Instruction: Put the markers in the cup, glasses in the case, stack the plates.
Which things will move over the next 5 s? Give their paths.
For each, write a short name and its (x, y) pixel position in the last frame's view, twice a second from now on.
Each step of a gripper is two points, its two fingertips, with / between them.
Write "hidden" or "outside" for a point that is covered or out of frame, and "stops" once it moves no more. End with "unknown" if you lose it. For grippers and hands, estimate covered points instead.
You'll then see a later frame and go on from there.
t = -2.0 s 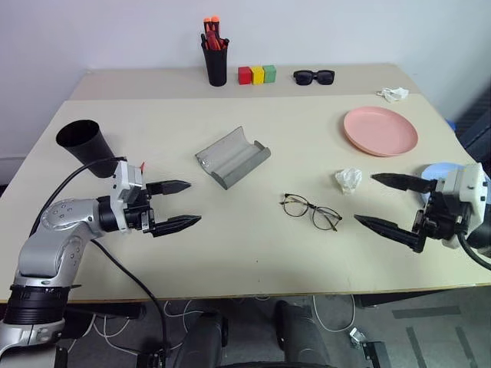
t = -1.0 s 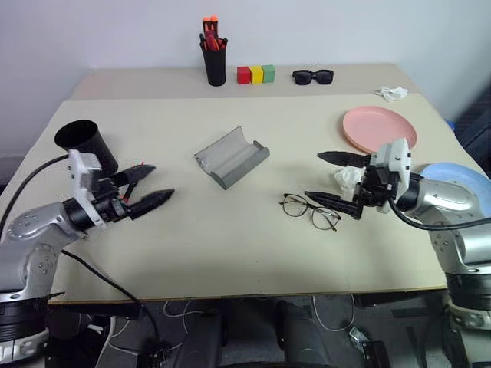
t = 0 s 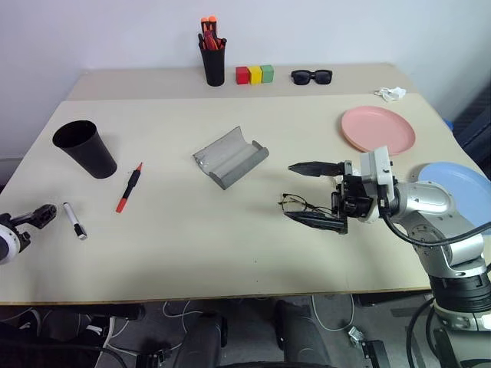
white marker with black cap: (76, 221) (76, 221) (76, 221) (80, 215) hidden (38, 69) (43, 96) hidden hidden hidden hidden
left gripper: (51, 209)/(56, 209) (68, 228)/(94, 222) (74, 228)/(96, 224) (79, 226)/(85, 226) outside (47, 90)/(56, 89) (45, 106)/(69, 101) (42, 98)/(86, 93) (74, 127)/(112, 123) (106, 156)/(137, 154) (129, 175)/(156, 173)
right gripper: (288, 168)/(284, 213) (288, 169)/(282, 213) (290, 169)/(283, 212) (292, 165)/(284, 208) (292, 161)/(282, 203) (292, 157)/(280, 198) (294, 158)/(282, 198) (294, 156)/(282, 198) (296, 157)/(283, 197) (299, 157)/(285, 196) (301, 157)/(285, 195)

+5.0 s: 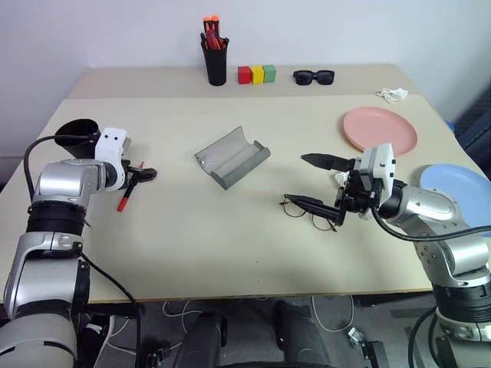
red and black marker: (131, 187) (137, 174) (138, 92) (46, 61) (46, 80) (58, 93) hidden (97, 144) stops
left gripper: (129, 175)/(156, 173) (140, 160)/(148, 158) (137, 71)/(144, 71) (32, 35)/(41, 35) (30, 57)/(38, 56) (37, 71)/(61, 72) (38, 69)/(83, 72) (98, 84)/(137, 88) (222, 138)/(243, 144) (239, 158)/(253, 162) (244, 164)/(249, 166)
right gripper: (301, 157)/(285, 195) (301, 155)/(286, 194) (302, 153)/(286, 192) (304, 137)/(288, 177) (302, 137)/(288, 179) (303, 138)/(288, 178) (304, 137)/(289, 177) (312, 144)/(295, 182) (331, 163)/(311, 196) (338, 171)/(315, 204) (340, 169)/(316, 202)

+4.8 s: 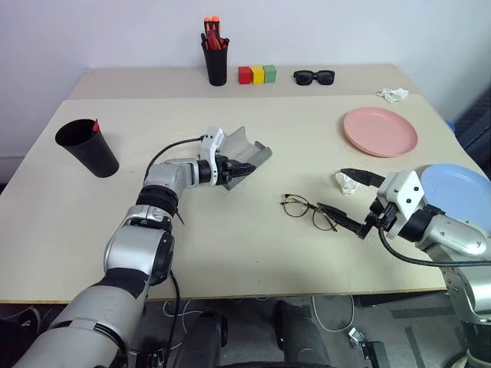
gray glasses case: (235, 158) (224, 154) (222, 162) (226, 173) (227, 180) stops
round thin-framed eyeglasses: (311, 212) (311, 212) (311, 212) (311, 212) (311, 212) (311, 212) (311, 212) (311, 210) (285, 170) (239, 139) (228, 173)
left gripper: (250, 165)/(255, 168) (236, 162)/(240, 164) (225, 174)/(228, 177) (224, 188)/(226, 193) (228, 166)/(229, 183) (214, 156)/(214, 186) (206, 168)/(211, 203) (203, 173)/(209, 206) (171, 167)/(181, 196) (149, 164)/(160, 187) (151, 167)/(165, 191)
right gripper: (341, 170)/(317, 203) (339, 167)/(315, 200) (336, 164)/(313, 198) (334, 164)/(312, 198) (330, 178)/(313, 211) (326, 183)/(310, 212) (321, 192)/(308, 214) (315, 200)/(311, 208) (289, 163)/(288, 169) (242, 132)/(242, 137) (230, 168)/(230, 172)

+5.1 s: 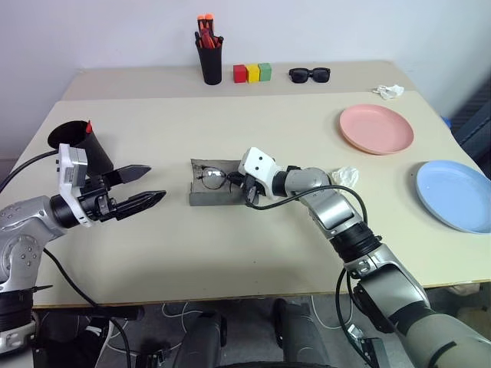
gray glasses case: (226, 182) (226, 182) (226, 182) (226, 182) (227, 182) (229, 186) (232, 199) (232, 199) (232, 199) (231, 199) (227, 200)
round thin-framed eyeglasses: (226, 180) (219, 189) (224, 189) (226, 188) (227, 188) (229, 192) hidden hidden hidden hidden hidden
blue plate: (463, 199) (463, 199) (463, 199) (463, 199) (463, 199) (463, 199) (463, 199) (463, 199) (463, 199) (455, 186) (408, 124)
left gripper: (151, 168)/(166, 192) (160, 160)/(176, 184) (171, 126)/(191, 145) (191, 112)/(210, 127) (205, 134)/(213, 138) (205, 156)/(210, 159) (214, 183)/(219, 187) (220, 156)/(223, 172) (228, 146)/(230, 169) (232, 142)/(235, 168) (225, 132)/(233, 158)
right gripper: (228, 176)/(228, 179) (236, 165)/(222, 197) (257, 139)/(252, 146) (289, 144)/(275, 161) (299, 144)/(278, 174) (300, 144)/(278, 173) (301, 141)/(278, 170) (373, 150)/(342, 171) (411, 171)/(393, 186) (419, 175)/(419, 183) (378, 125)/(378, 131)

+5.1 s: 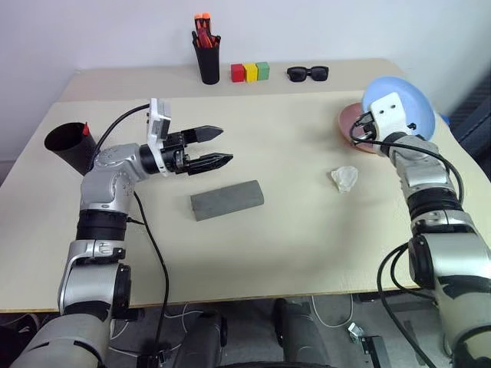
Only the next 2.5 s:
blue plate: (398, 112) (379, 127) (374, 125) stops
crumpled white tissue: (342, 178) (342, 178) (341, 175) (339, 169) (383, 117) (387, 138)
left gripper: (224, 130)/(233, 156) (216, 139)/(226, 163) (213, 146)/(220, 169) (212, 146)/(219, 170) (216, 133)/(229, 154) (206, 134)/(219, 157)
right gripper: (370, 115)/(370, 121) (365, 136)/(354, 144) (362, 155)/(348, 161) (342, 164)/(344, 171) (388, 113)/(384, 118) (379, 87)/(355, 99)

